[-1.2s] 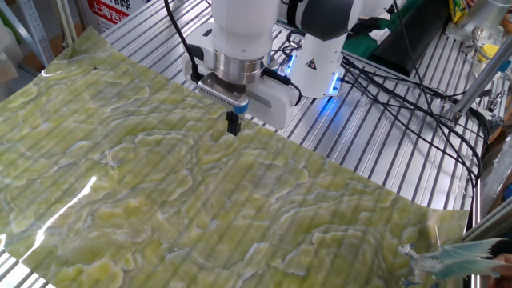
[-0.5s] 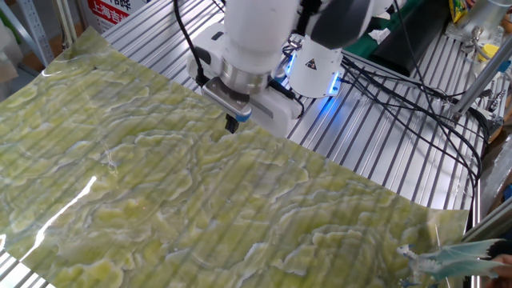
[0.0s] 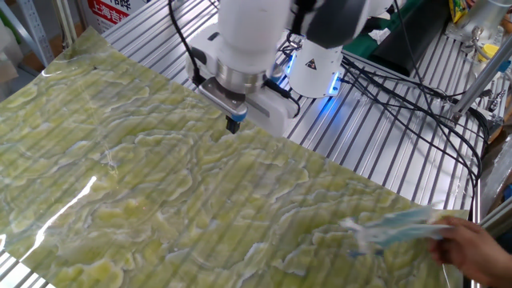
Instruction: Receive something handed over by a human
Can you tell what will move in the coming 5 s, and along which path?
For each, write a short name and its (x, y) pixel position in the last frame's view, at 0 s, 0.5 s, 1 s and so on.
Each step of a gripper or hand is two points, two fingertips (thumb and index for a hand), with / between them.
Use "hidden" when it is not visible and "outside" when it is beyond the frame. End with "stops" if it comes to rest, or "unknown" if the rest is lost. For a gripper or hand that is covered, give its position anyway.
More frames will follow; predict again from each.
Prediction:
white and teal toy dragon: (394, 231) (373, 220) (352, 210) (331, 199) (310, 188) (290, 178) (281, 174) (269, 202) (279, 166) (281, 169) (279, 161)
human hand: (438, 232)/(434, 222) (416, 220)/(413, 211) (393, 208)/(392, 200) (371, 196)/(372, 189) (348, 183)/(351, 178) (326, 171)/(330, 167) (316, 164)/(322, 161) (300, 178)/(304, 171) (308, 151)/(314, 149) (307, 149)/(313, 146) (303, 136)/(309, 132)
gripper: (232, 129)/(232, 129) (233, 130)/(233, 130) (228, 129)/(228, 129) (225, 127)/(225, 127) (225, 127)/(225, 127) (225, 127)/(225, 127) (215, 119)/(235, 134) (211, 109)/(241, 131) (222, 98)/(245, 121) (225, 96)/(242, 122) (215, 87)/(228, 113)

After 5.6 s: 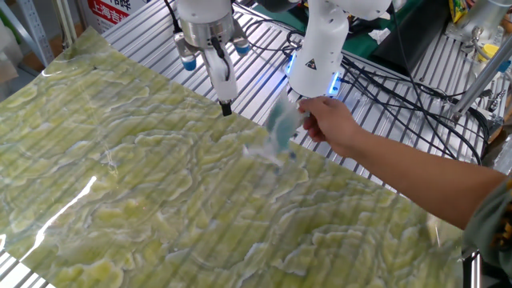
white and teal toy dragon: (278, 131) (280, 116) (293, 118) (285, 122) (277, 152) (285, 154) (294, 128) (293, 105) (290, 92) (274, 85) (286, 97)
human hand: (299, 105)/(305, 102) (299, 94)/(305, 92) (310, 92)/(315, 91) (308, 98)/(314, 98) (298, 134)/(304, 133) (307, 137)/(314, 136) (316, 108)/(323, 108) (316, 83)/(322, 84) (312, 69)/(318, 69) (294, 59)/(299, 59) (308, 67)/(314, 68)
gripper: (216, 87)/(227, 113) (228, 87)/(232, 112) (240, 78)/(244, 103) (235, 77)/(240, 100) (239, 88)/(244, 111) (243, 78)/(251, 102) (243, 77)/(254, 101) (243, 79)/(252, 102) (238, 77)/(249, 100) (238, 86)/(248, 110) (255, 110)/(266, 136)

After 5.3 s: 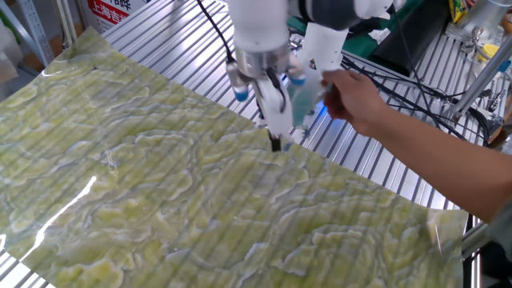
white and teal toy dragon: (298, 108) (318, 127) (323, 123) (331, 118) (342, 112) (352, 106) (363, 100) (373, 93) (377, 89) (363, 88) (338, 94)
human hand: (322, 76)/(328, 77) (349, 104)/(354, 103) (355, 99)/(361, 98) (367, 104)/(371, 101) (382, 110)/(385, 105) (397, 116)/(398, 108) (411, 122)/(411, 112) (426, 128)/(425, 115) (435, 132)/(433, 118) outside outside
gripper: (263, 119)/(274, 146) (281, 126)/(293, 155) (271, 108)/(284, 136) (261, 103)/(272, 129) (275, 108)/(287, 135) (290, 110)/(301, 137) (290, 110)/(301, 137) (290, 110)/(301, 137) (357, 108)/(363, 119) (342, 107)/(349, 120) (312, 114)/(320, 128)

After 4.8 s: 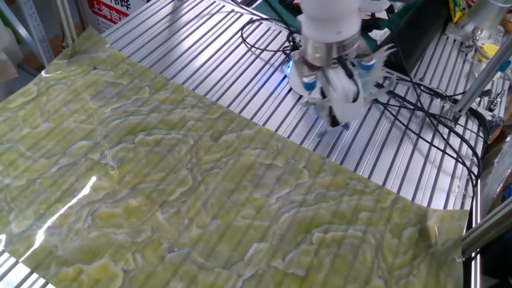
white and teal toy dragon: (350, 90) (320, 100) (290, 110) (260, 121) (251, 123) (251, 123) (241, 138) (219, 151) (198, 156) (203, 165) (213, 176)
gripper: (327, 110)/(334, 123) (294, 119)/(302, 133) (260, 125)/(271, 139) (246, 129)/(259, 141) (230, 134)/(245, 145) (230, 134)/(245, 145) (222, 148)/(237, 159) (198, 161)/(214, 173) (177, 164)/(194, 176) (183, 173)/(198, 185) (194, 183)/(210, 195)

